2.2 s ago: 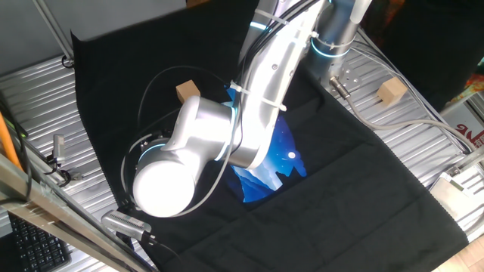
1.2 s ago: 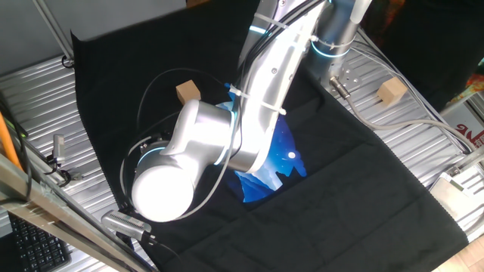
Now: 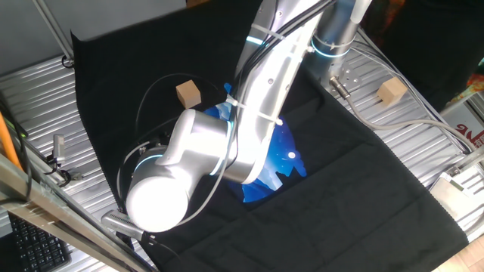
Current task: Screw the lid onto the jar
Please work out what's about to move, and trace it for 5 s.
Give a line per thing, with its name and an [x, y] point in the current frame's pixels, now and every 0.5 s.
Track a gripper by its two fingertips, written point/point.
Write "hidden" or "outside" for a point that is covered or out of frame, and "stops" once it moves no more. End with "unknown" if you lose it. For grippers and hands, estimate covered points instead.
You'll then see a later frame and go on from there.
gripper: [167, 137]/[159, 138] [167, 138]/[159, 139] [167, 138]/[159, 139] [170, 138]/[156, 140] [170, 138]/[156, 140] [170, 138]/[156, 140] [174, 137]/[152, 141] [177, 133]/[149, 139] [177, 127]/[149, 132] [176, 118]/[153, 122] [175, 119]/[152, 123]

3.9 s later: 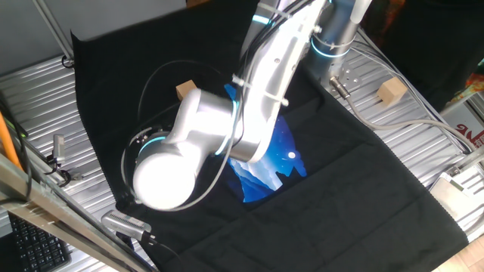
gripper: [177, 128]/[149, 133] [175, 119]/[152, 123] [176, 119]/[152, 123] [176, 118]/[153, 122] [176, 119]/[152, 122] [176, 118]/[153, 122] [169, 99]/[149, 102] [167, 102]/[146, 104] [163, 102]/[149, 103] [168, 98]/[155, 99] [158, 100]/[155, 101]

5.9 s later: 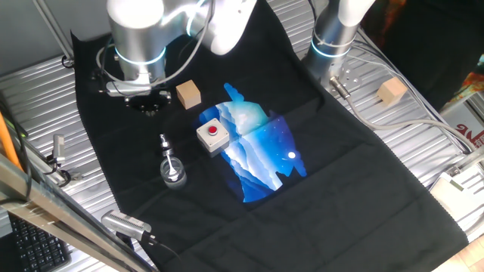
gripper: [150, 114]/[150, 114] [148, 121]/[148, 121] [147, 127]/[147, 127] [147, 128]/[147, 128] [149, 128]/[149, 128] [153, 128]/[153, 128] [155, 131]/[155, 131] [156, 132]/[156, 132] [157, 133]/[157, 133] stops

